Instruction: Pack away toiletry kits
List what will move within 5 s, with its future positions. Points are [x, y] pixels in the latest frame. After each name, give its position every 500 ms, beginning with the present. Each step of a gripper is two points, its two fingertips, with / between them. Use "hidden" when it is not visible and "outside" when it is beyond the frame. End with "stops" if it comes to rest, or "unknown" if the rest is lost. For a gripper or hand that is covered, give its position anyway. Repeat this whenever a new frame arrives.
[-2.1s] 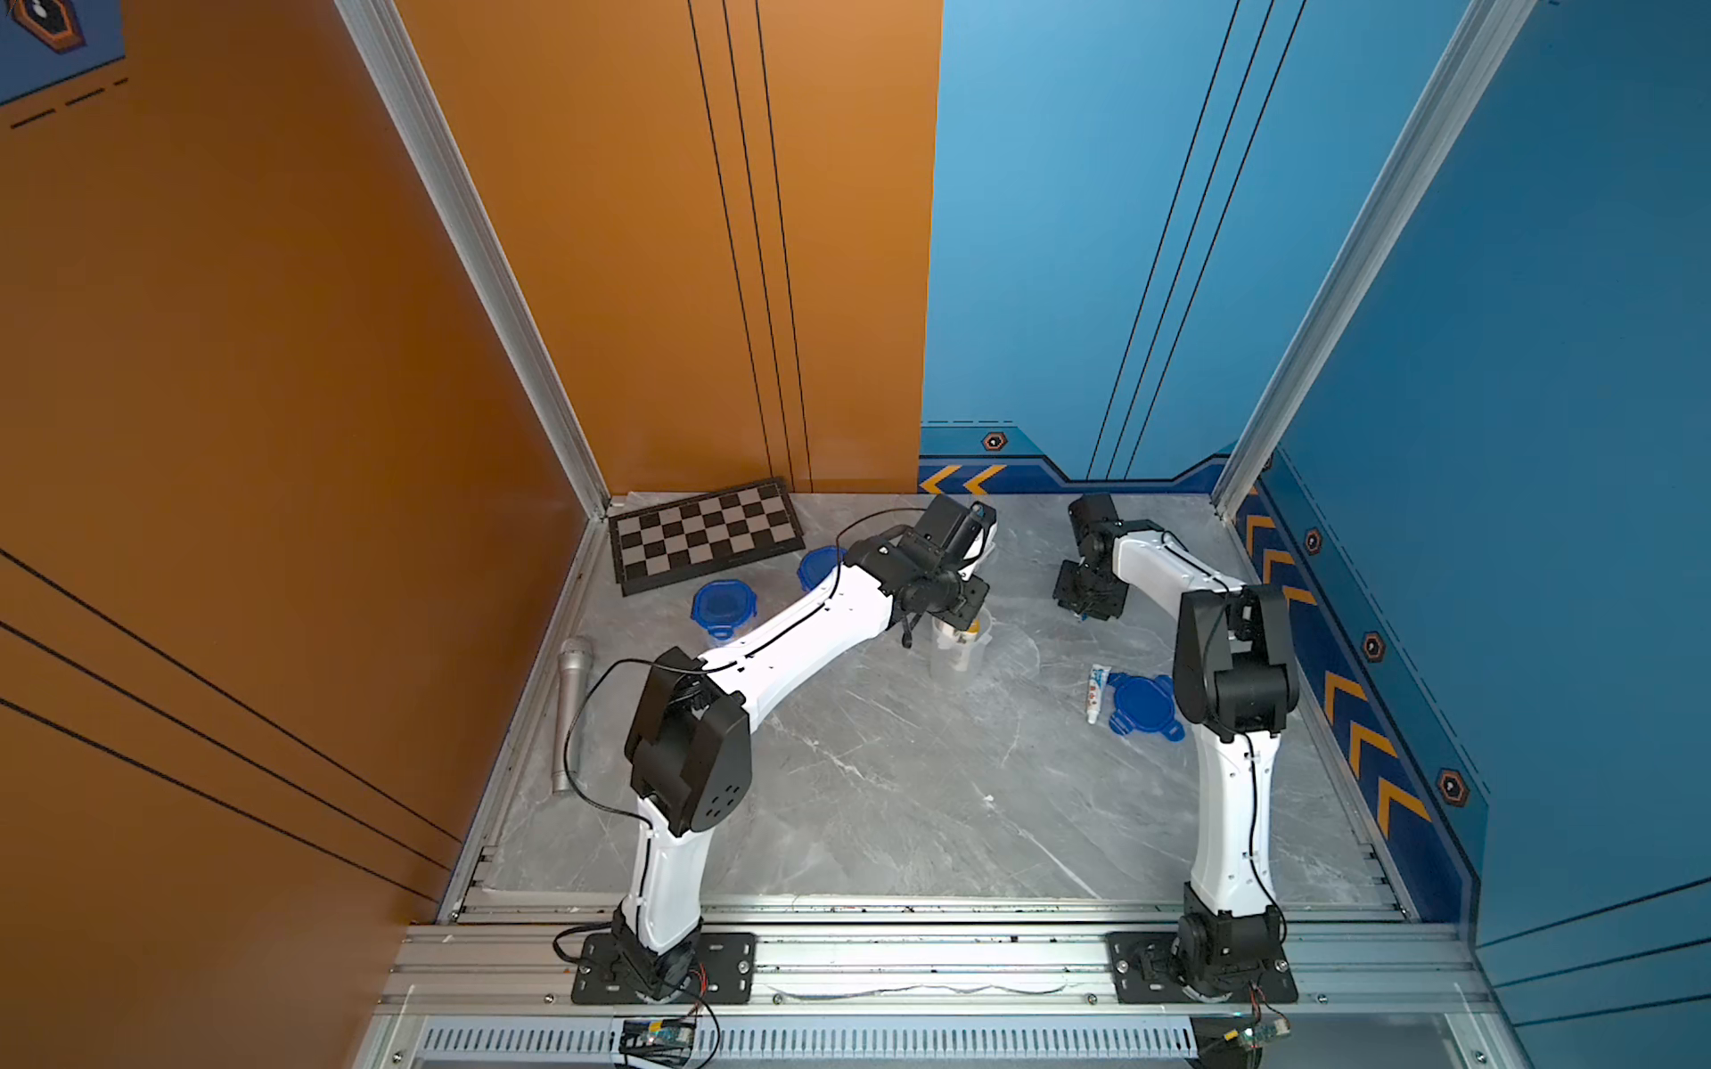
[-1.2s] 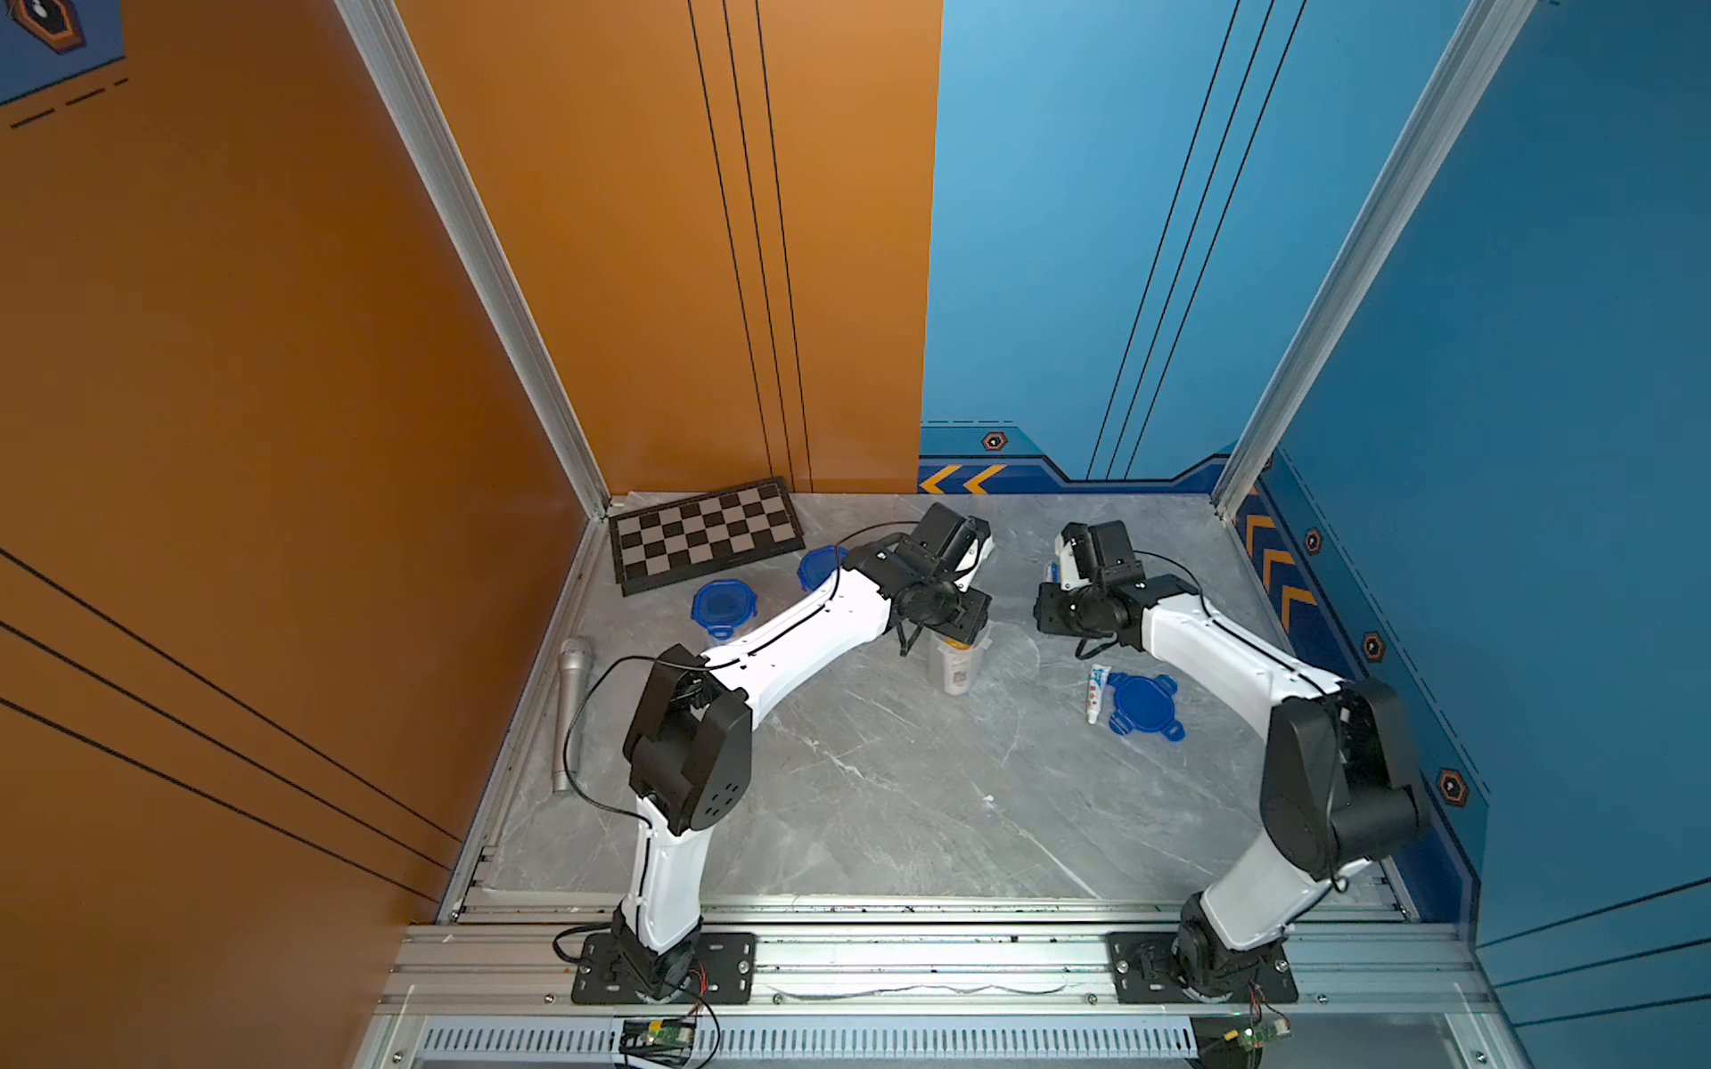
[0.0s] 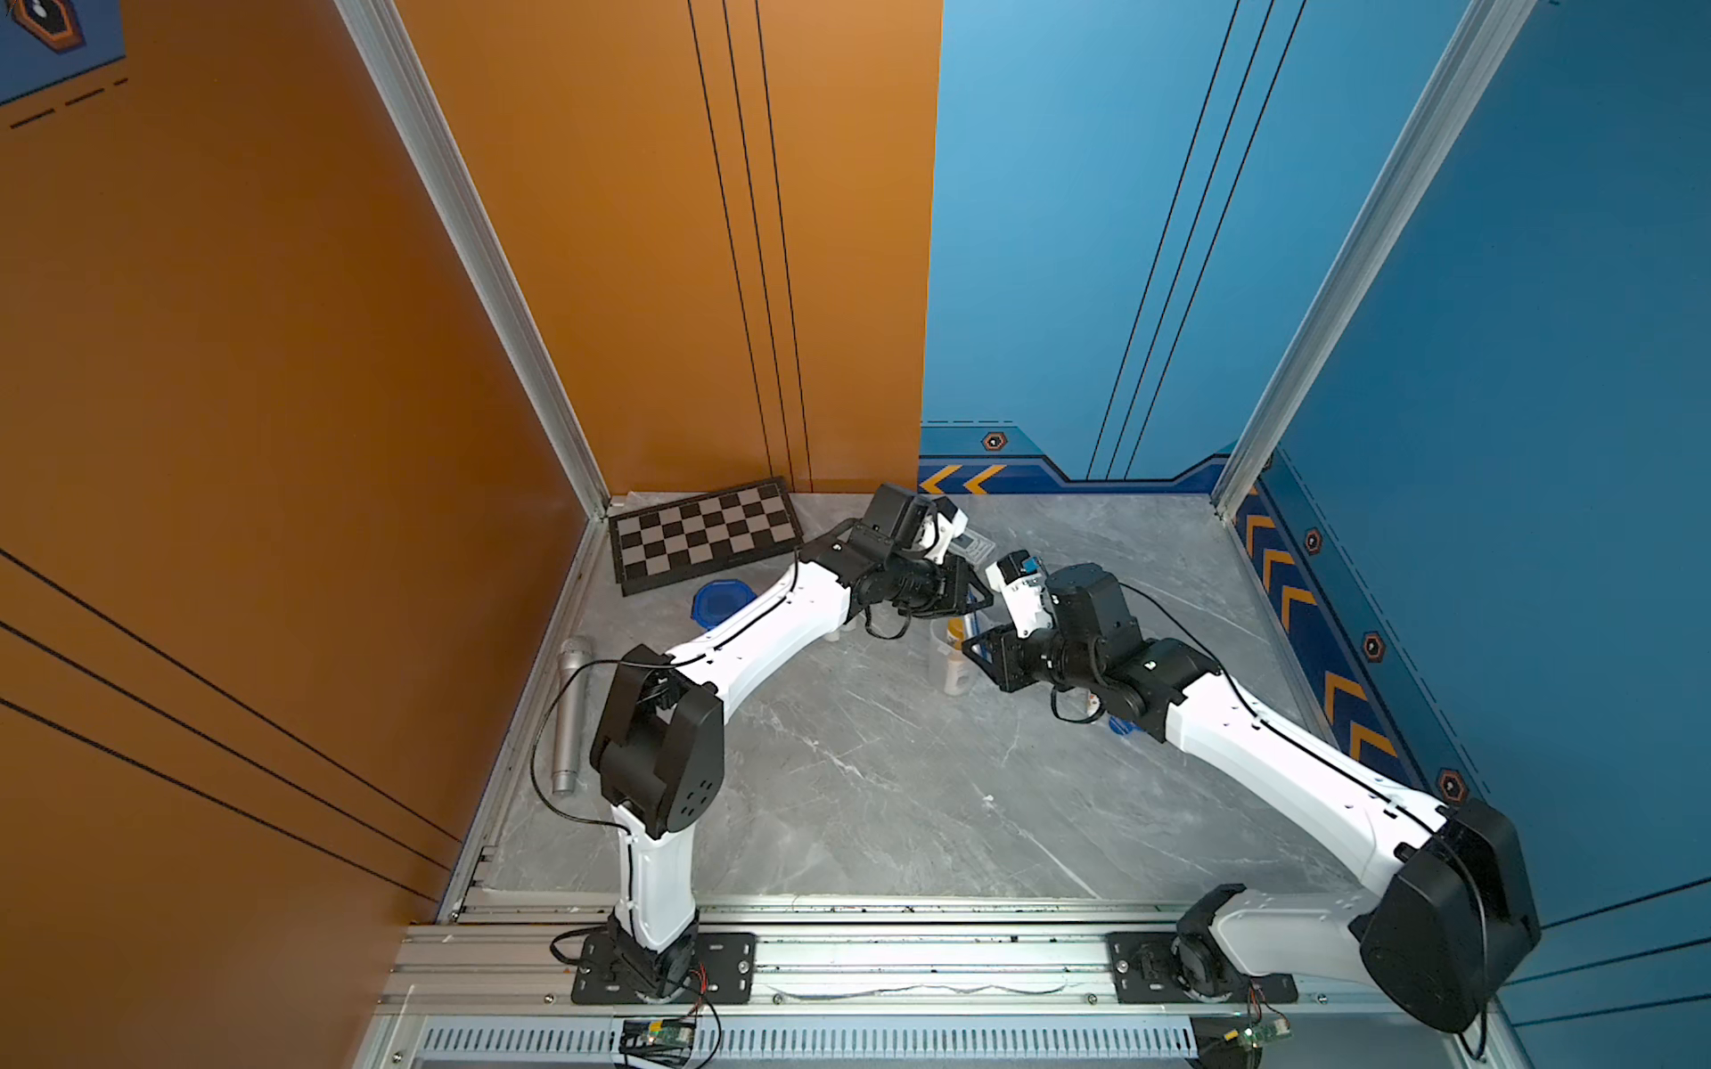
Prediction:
small toothpaste tube: [1096, 695] [1096, 695] [1096, 695] [1096, 695] [1096, 695] [1096, 695] [1069, 669] [1024, 626] [989, 615] [960, 620] [949, 631]
robot's left gripper: [978, 603]/[993, 601] [977, 591]/[984, 591] [967, 569]/[976, 571] [967, 578]/[975, 581] [968, 591]/[977, 595] [962, 598]/[981, 606] [955, 580]/[980, 590] [913, 608]/[962, 605] [950, 606]/[989, 599] [972, 605]/[973, 605] [949, 600]/[952, 600]
robot's right gripper: [965, 647]/[978, 643] [968, 653]/[1024, 648] [1076, 676]/[1131, 701] [1077, 713]/[1126, 736] [1073, 706]/[1111, 722] [1069, 694]/[1104, 705] [1077, 698]/[1088, 701] [1023, 658]/[1029, 658] [971, 640]/[976, 639] [959, 639]/[972, 636] [1029, 620]/[1095, 635]

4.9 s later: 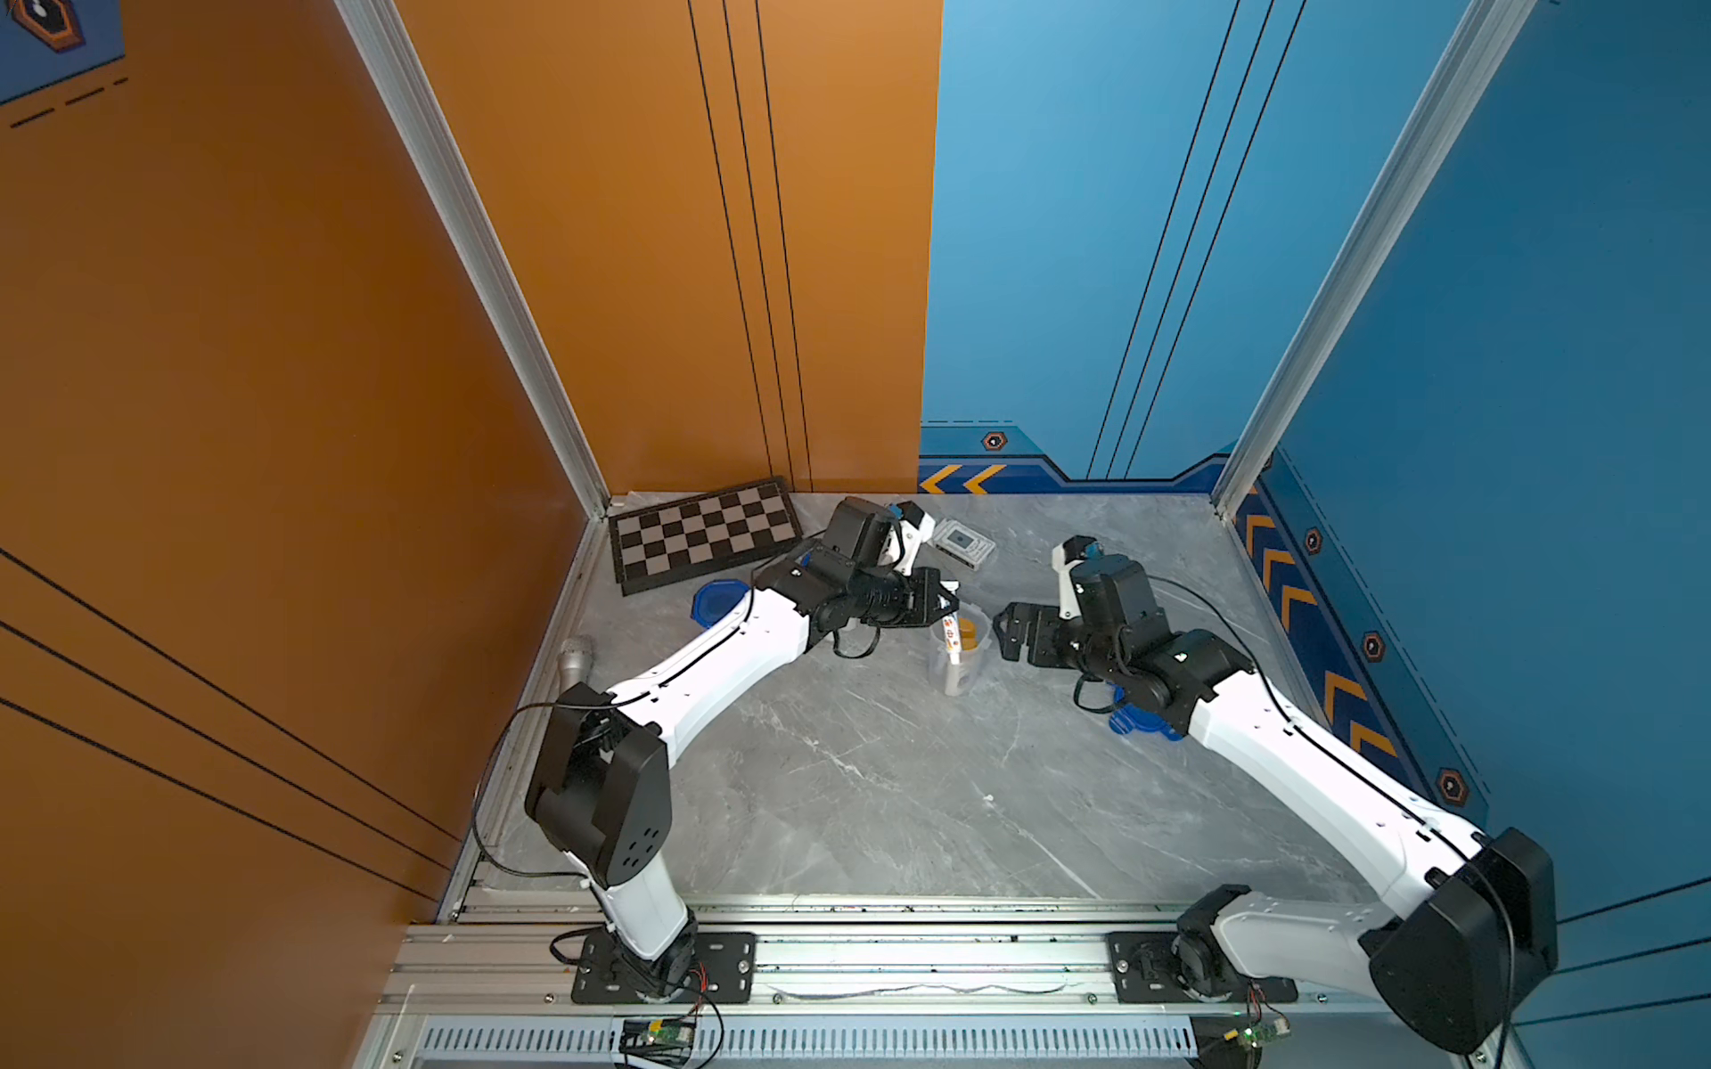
robot's left gripper: [954, 605]/[957, 605] [960, 581]/[964, 582] [966, 592]/[970, 594] [949, 591]/[979, 607] [943, 581]/[1005, 607] [900, 605]/[962, 621] [898, 603]/[959, 617] [896, 599]/[956, 612] [874, 585]/[934, 592] [867, 586]/[928, 590] [857, 593]/[919, 597]
robot's right gripper: [995, 623]/[1060, 629] [1134, 647]/[1203, 685] [1143, 684]/[1211, 727] [1138, 694]/[1204, 739] [1126, 710]/[1193, 746] [1106, 696]/[1174, 714] [1110, 706]/[1179, 716] [1108, 700]/[1175, 710] [1106, 701]/[1164, 709] [1096, 698]/[1151, 703] [1080, 686]/[1144, 691]

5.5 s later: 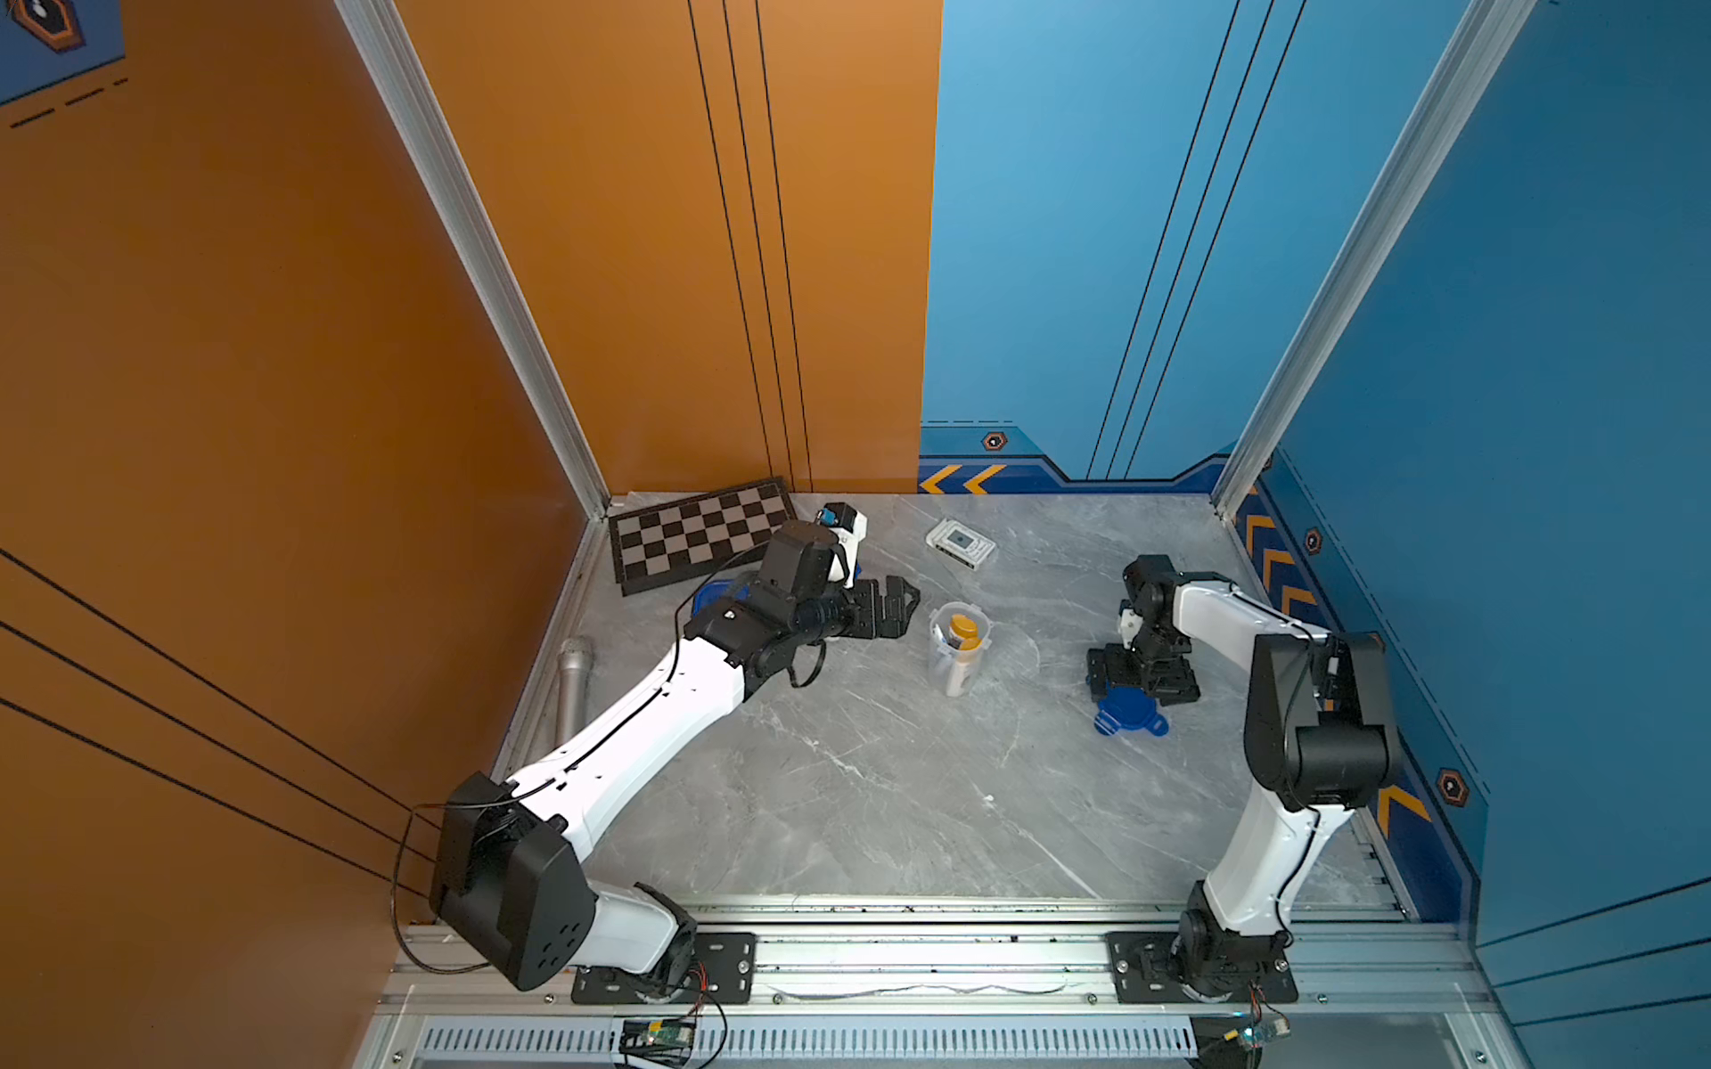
blue clip lid: [1131, 706] [1128, 706] [1112, 700] [1013, 631] [966, 637] stops
robot's left gripper: [855, 593]/[916, 596] [854, 594]/[916, 597] [846, 606]/[908, 609] [801, 632]/[865, 632] [781, 647]/[847, 650] [768, 641]/[834, 646] [771, 642]/[836, 647] [778, 645]/[844, 651] [822, 599]/[880, 603] [921, 588]/[960, 598] [933, 605]/[963, 616]
robot's right gripper: [1095, 699]/[1159, 703] [1094, 700]/[1151, 705] [1079, 690]/[1137, 694] [979, 611]/[1042, 611] [934, 613]/[995, 616] [933, 616]/[994, 617] [932, 622]/[992, 621] [928, 620]/[997, 618] [941, 613]/[1013, 609] [971, 637]/[1023, 646] [961, 638]/[1004, 651]

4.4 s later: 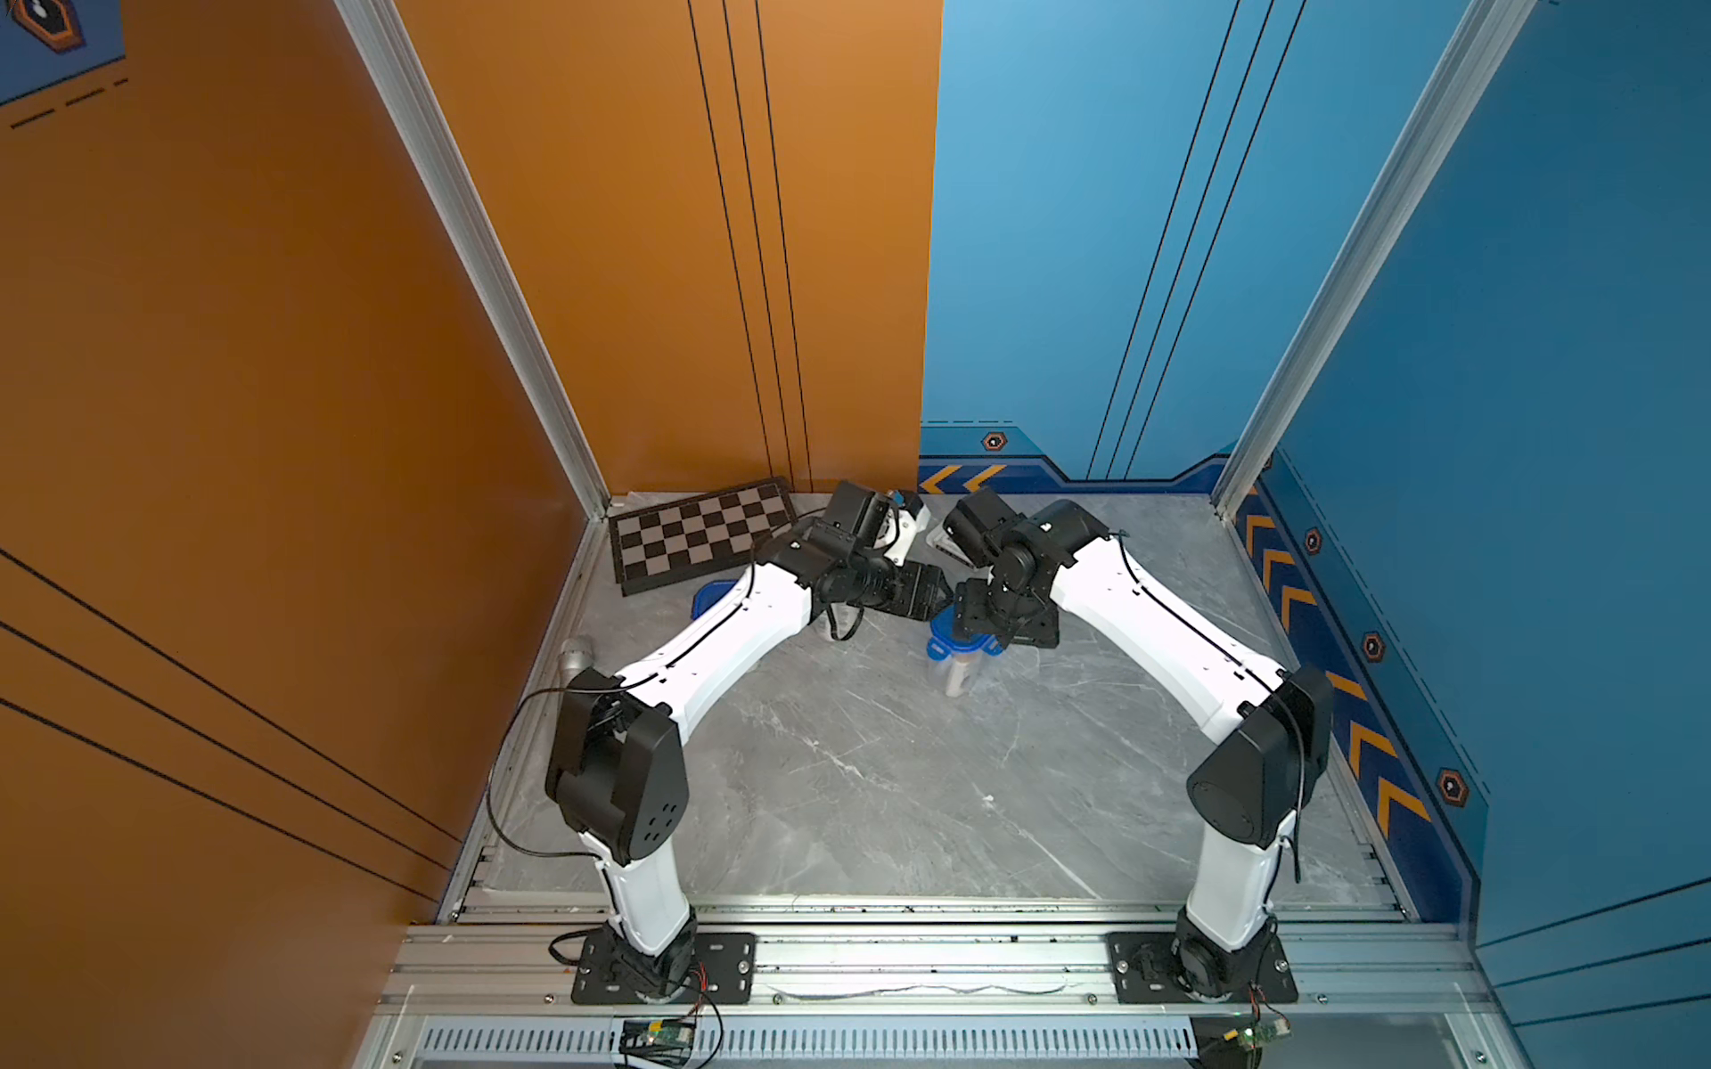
robot's left gripper: [908, 588]/[951, 598] [933, 602]/[964, 613] [936, 609]/[961, 618] [934, 613]/[959, 619] [937, 616]/[961, 622] [939, 619]/[963, 624] [939, 621]/[962, 626] [943, 624]/[965, 629] stops

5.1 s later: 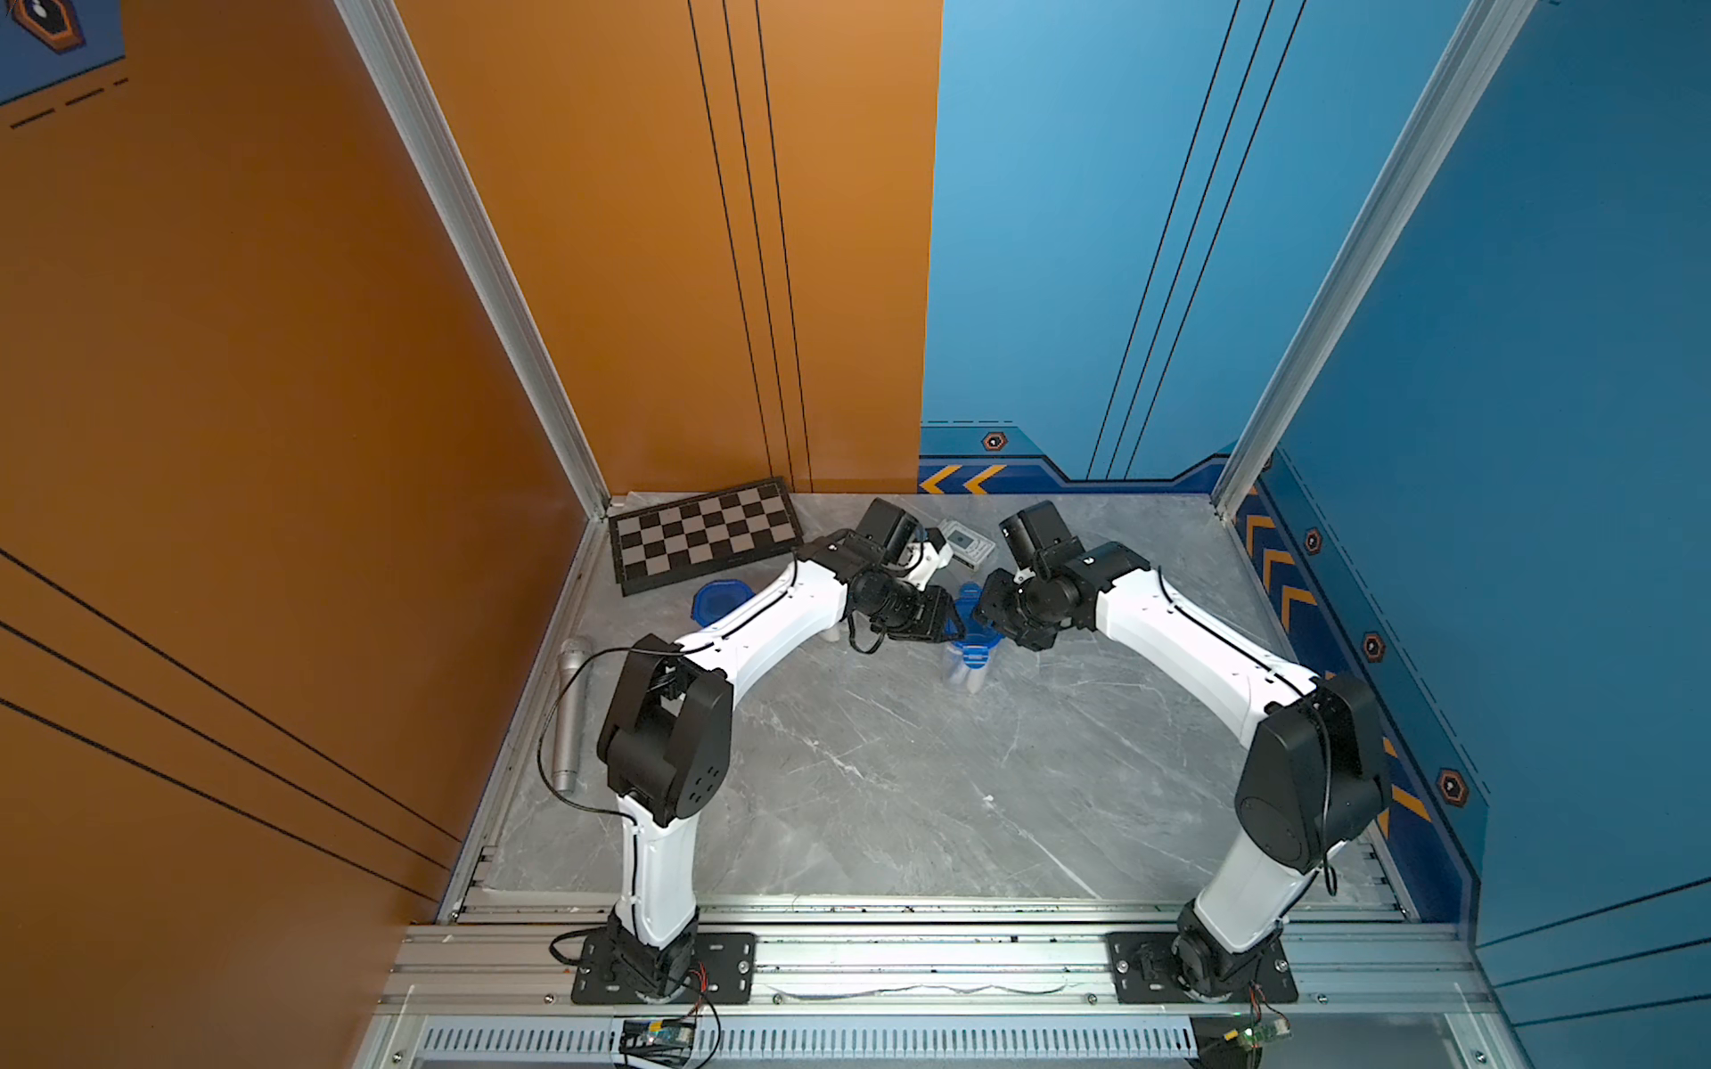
robot's left gripper: [944, 635]/[966, 637] [943, 650]/[971, 651] [930, 613]/[942, 613] [943, 601]/[944, 601] [949, 619]/[950, 619] [943, 621]/[950, 621] [966, 582]/[985, 584] [960, 594]/[984, 597] stops
robot's right gripper: [971, 616]/[1003, 632] [964, 618]/[1006, 636] [972, 635]/[1013, 648] [972, 652]/[1011, 664] [994, 660]/[1032, 674] [1023, 663]/[1062, 680] [1029, 656]/[1061, 675] [1021, 652]/[1051, 671] [1017, 640]/[1045, 661] stops

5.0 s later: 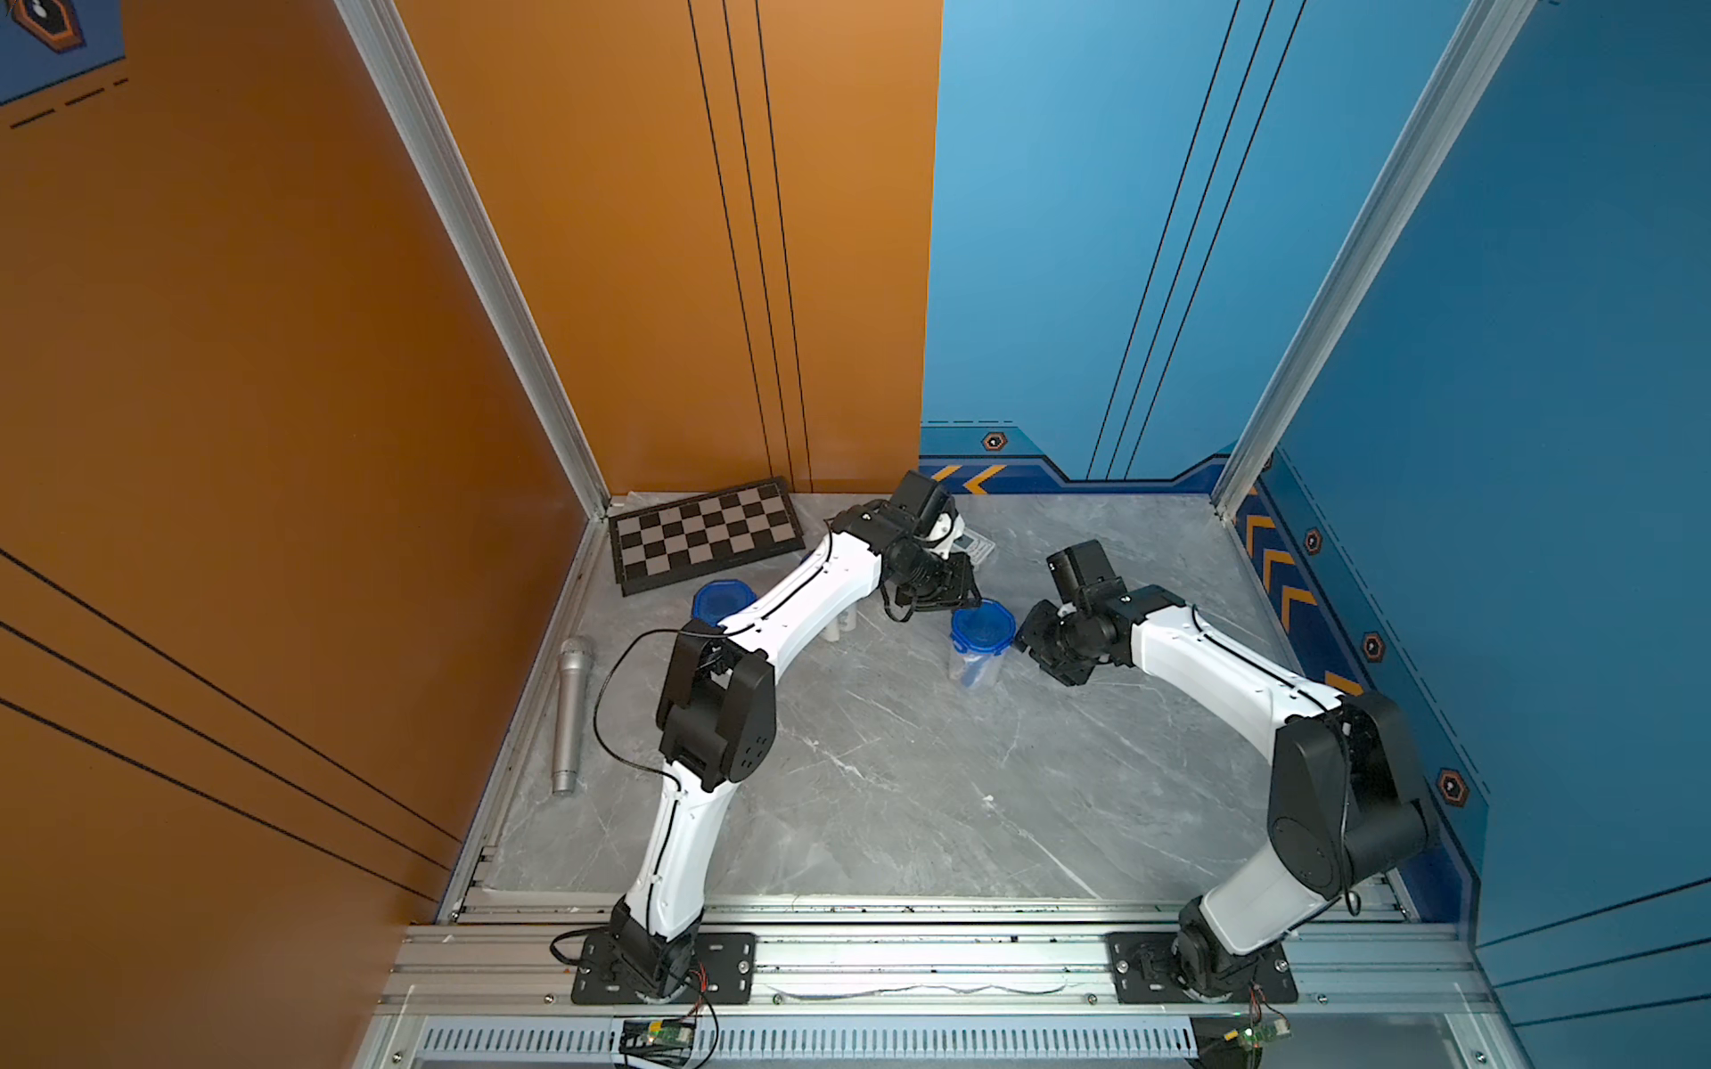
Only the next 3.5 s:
robot's left gripper: [962, 606]/[983, 604] [957, 605]/[982, 603] [938, 613]/[992, 604] [925, 589]/[983, 584] [704, 595]/[775, 583] [657, 681]/[724, 666] [655, 668]/[721, 659] [661, 652]/[725, 645]
robot's right gripper: [1012, 642]/[1039, 664] [1009, 640]/[1038, 663] [1025, 620]/[1066, 652] [1036, 634]/[1089, 663] [1111, 604]/[1185, 630] [1112, 667]/[1180, 680] [1105, 648]/[1170, 653] [1120, 635]/[1188, 646]

